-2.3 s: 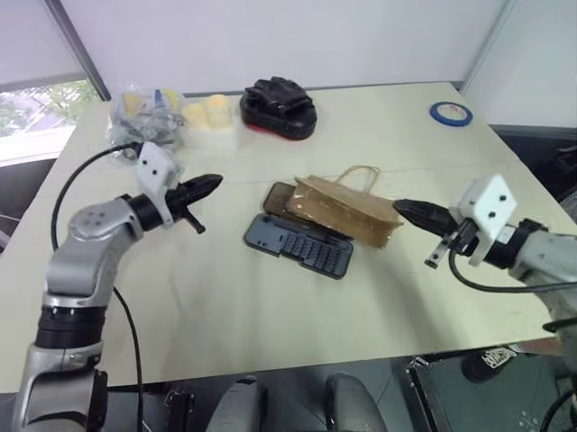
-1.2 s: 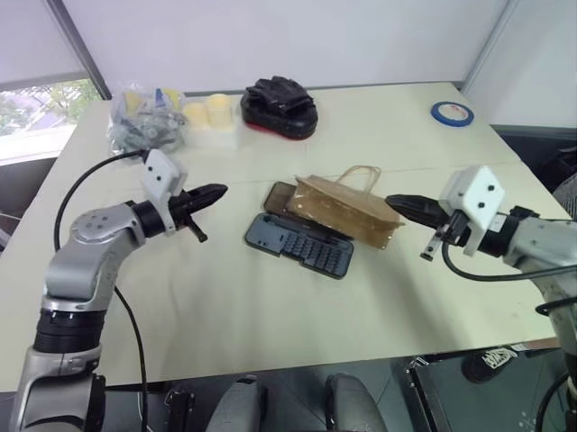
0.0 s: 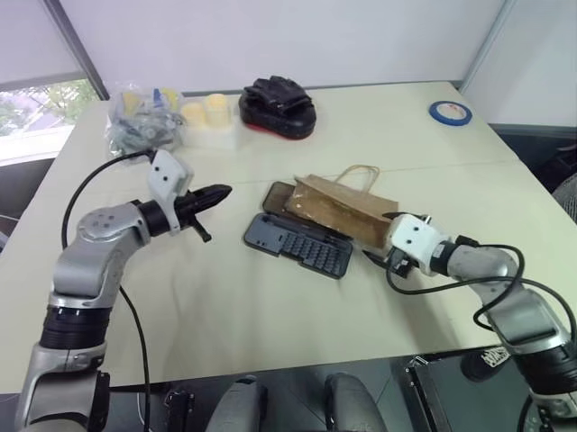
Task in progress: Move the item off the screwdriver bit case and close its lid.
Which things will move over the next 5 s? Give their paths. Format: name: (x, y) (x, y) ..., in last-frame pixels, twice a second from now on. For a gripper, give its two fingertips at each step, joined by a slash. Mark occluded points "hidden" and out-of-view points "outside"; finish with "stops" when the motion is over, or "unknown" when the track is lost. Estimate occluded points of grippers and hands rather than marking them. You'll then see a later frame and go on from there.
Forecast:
brown paper bag: (343, 209) (343, 204) (345, 190) (421, 175) (500, 169) (498, 189) (491, 194) (491, 194) (491, 194) (490, 194) (486, 193)
screwdriver bit case with translucent lid: (302, 230) (302, 230) (300, 230) (299, 229) (299, 229) (299, 229) (299, 229) (299, 229) (301, 229) (300, 226) (281, 232)
right gripper: (362, 250)/(382, 215) (363, 236)/(384, 203) (371, 222)/(379, 211) (427, 200)/(432, 197) (484, 184)/(489, 182) (468, 186)/(501, 182) (410, 188)/(457, 179) (361, 202)/(397, 190) (341, 215)/(365, 202) (342, 216)/(354, 207) (325, 225)/(329, 218)

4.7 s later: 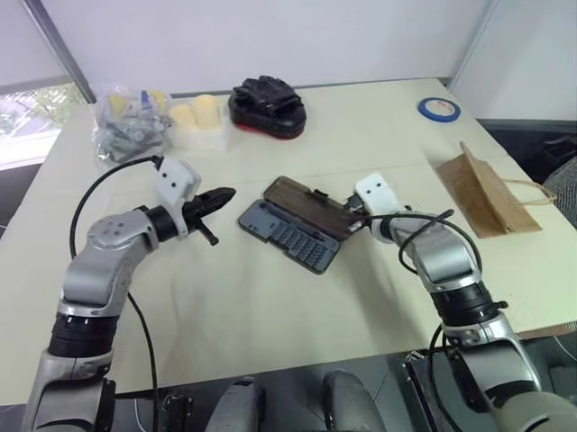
screwdriver bit case with translucent lid: (298, 225) (270, 237) (272, 236) (272, 236) (270, 236) (270, 235) (269, 234) (269, 239) (272, 246) (280, 252) (288, 258)
right gripper: (343, 218)/(350, 210) (313, 230)/(316, 223) (312, 207)/(319, 201) (315, 217)/(323, 213) (319, 227)/(327, 221) (317, 224)/(324, 218) (315, 220)/(320, 215) (314, 223)/(316, 214) (314, 228)/(312, 210) (321, 233)/(316, 211) (328, 239)/(321, 215)

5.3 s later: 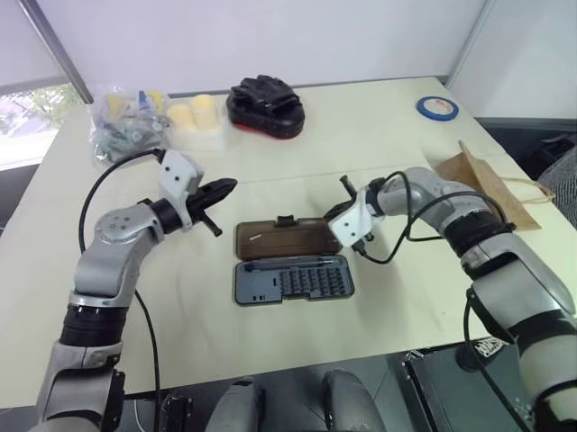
left gripper: (237, 182)/(235, 180) (241, 188)/(239, 186) (247, 207)/(245, 205) (253, 250)/(252, 247) (257, 279)/(256, 276) (262, 276)/(262, 273) (263, 274)/(262, 272) (263, 273)/(262, 270) (263, 270)/(262, 267) (263, 267)/(262, 265) (260, 258)/(259, 256)
right gripper: (332, 242)/(324, 218) (338, 240)/(324, 209) (338, 232)/(322, 193) (326, 216)/(328, 181) (320, 212)/(337, 185) (320, 224)/(329, 194) (319, 224)/(321, 208) (319, 224)/(320, 213) (319, 225)/(323, 210) (318, 226)/(323, 211) (316, 229)/(318, 217)

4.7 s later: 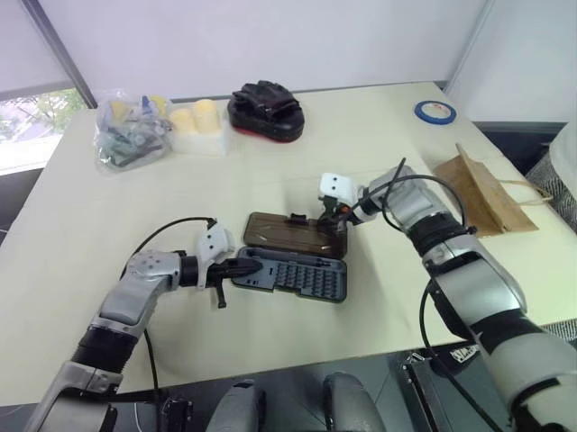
screwdriver bit case with translucent lid: (292, 257) (292, 247) (295, 238) (296, 240) (297, 242) (297, 244) (302, 261) stops
left gripper: (262, 266)/(261, 264) (253, 226)/(252, 224) (248, 193)/(247, 191) (255, 203)/(254, 200) (263, 211)/(261, 208) (281, 213)/(269, 207) (274, 253)/(273, 249) (269, 253)/(269, 249) (281, 220)/(280, 218) (297, 222)/(295, 220) (313, 232)/(312, 230)
right gripper: (316, 228)/(321, 214) (319, 227)/(320, 211) (322, 225)/(322, 201) (323, 225)/(321, 195) (327, 225)/(324, 189) (377, 229)/(378, 192) (384, 228)/(388, 192) (373, 232)/(380, 198) (322, 273)/(327, 260) (294, 283)/(296, 275) (293, 283)/(296, 277)

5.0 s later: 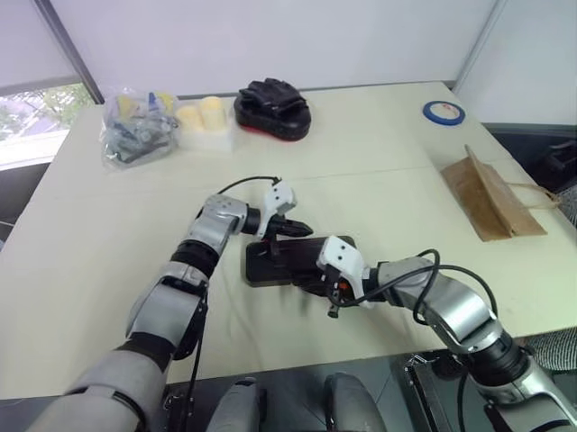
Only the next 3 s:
left gripper: (313, 232)/(312, 229) (312, 234)/(311, 231) (317, 249)/(316, 247) (316, 250)/(316, 247) stops
right gripper: (293, 283)/(296, 277) (291, 283)/(294, 277) (292, 281)/(295, 275) (291, 280)/(294, 274) (291, 277)/(294, 272) (290, 273)/(293, 269) (297, 270)/(300, 265)

